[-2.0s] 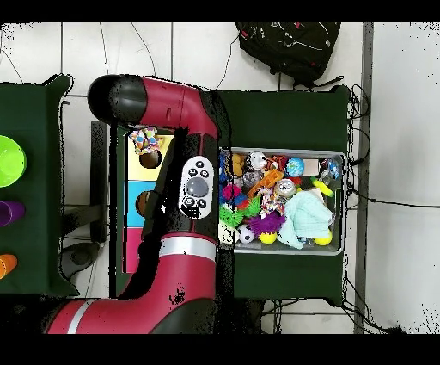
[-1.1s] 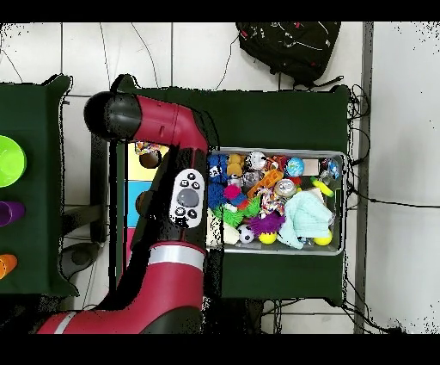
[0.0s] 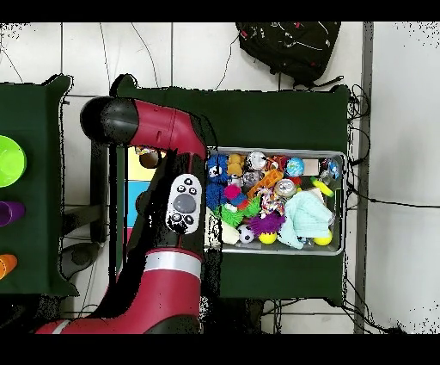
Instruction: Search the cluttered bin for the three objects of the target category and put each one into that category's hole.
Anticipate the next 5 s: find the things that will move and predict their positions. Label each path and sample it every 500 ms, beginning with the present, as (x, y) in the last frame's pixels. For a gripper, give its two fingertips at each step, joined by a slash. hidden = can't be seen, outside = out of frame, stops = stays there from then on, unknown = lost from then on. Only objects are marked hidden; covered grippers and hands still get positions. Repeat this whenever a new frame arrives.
gripper: (140, 117)/(140, 117) (140, 119)/(140, 119) (139, 124)/(139, 124) (136, 121)/(136, 121) (138, 125)/(138, 125) (136, 128)/(136, 128) (134, 127)/(134, 127) (130, 127)/(130, 127) (130, 136)/(130, 136) (129, 148)/(129, 148) (129, 148)/(129, 148)

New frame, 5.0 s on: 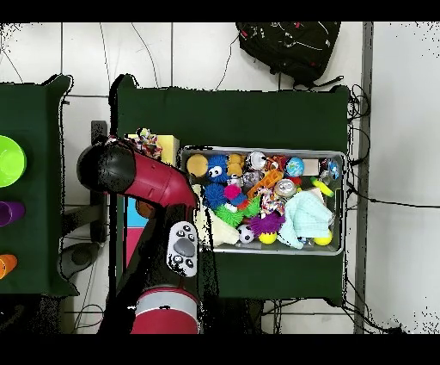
gripper: (129, 148)/(129, 148) (128, 148)/(128, 148) (124, 148)/(124, 148) (127, 151)/(127, 151) (143, 149)/(143, 149) (176, 101)/(176, 101) (181, 80)/(181, 80) (172, 82)/(172, 82) (168, 78)/(168, 78) (164, 88)/(164, 88) (153, 100)/(153, 100)

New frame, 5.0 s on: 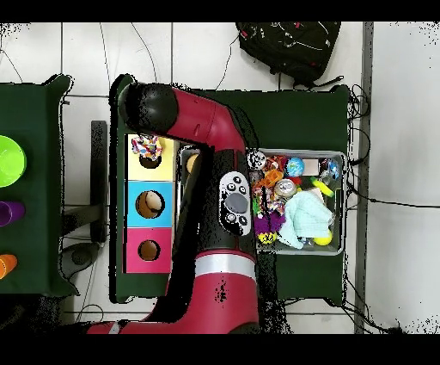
gripper: (154, 100)/(154, 100) (135, 99)/(135, 99) (127, 99)/(127, 99) (133, 103)/(133, 103) (132, 104)/(132, 104) (129, 112)/(129, 112) (121, 114)/(121, 114) (128, 113)/(128, 113) (160, 112)/(160, 112) (159, 112)/(159, 112) (148, 108)/(148, 108)

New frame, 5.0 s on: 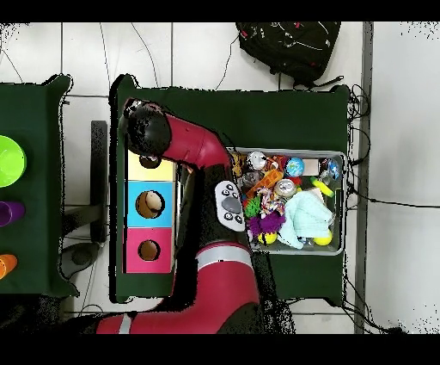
gripper: (149, 109)/(149, 109) (143, 101)/(143, 101) (143, 102)/(143, 102) (144, 112)/(144, 112) (138, 122)/(138, 122) (132, 124)/(132, 124) (127, 125)/(127, 125) (126, 124)/(126, 124) (141, 124)/(141, 124) (158, 121)/(158, 121) (152, 119)/(152, 119)

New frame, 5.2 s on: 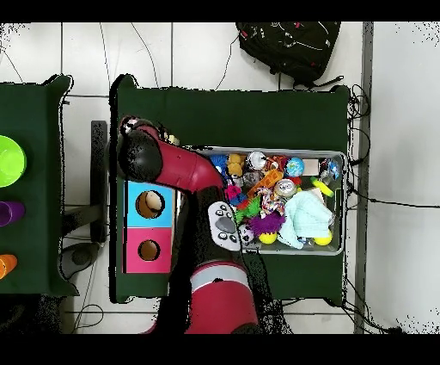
crumpled multicoloured wrapper: (153, 145) (147, 147) (149, 147) (149, 149) (149, 150) (148, 150) (148, 153) (148, 156) (148, 156) hidden hidden
gripper: (144, 126)/(144, 126) (139, 133)/(139, 133) (143, 132)/(143, 132) (143, 131)/(143, 131) (142, 131)/(142, 131) (141, 131)/(141, 131) (137, 137)/(137, 137) (130, 159)/(130, 159) (135, 151)/(135, 151) (144, 137)/(144, 137) (163, 125)/(163, 125)

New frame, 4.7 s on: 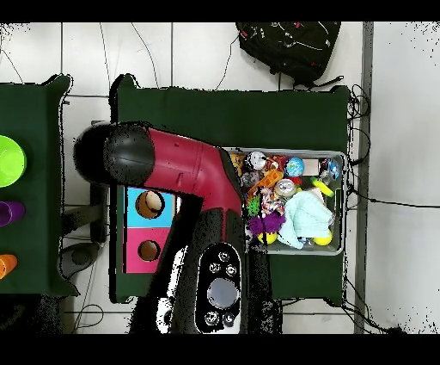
gripper: (148, 134)/(148, 134) (165, 123)/(165, 123) (156, 126)/(156, 126) (145, 128)/(145, 128) (146, 130)/(146, 130) (147, 134)/(147, 134) (143, 134)/(143, 134) (135, 133)/(135, 133) (132, 131)/(132, 131) (141, 133)/(141, 133) (144, 137)/(144, 137)

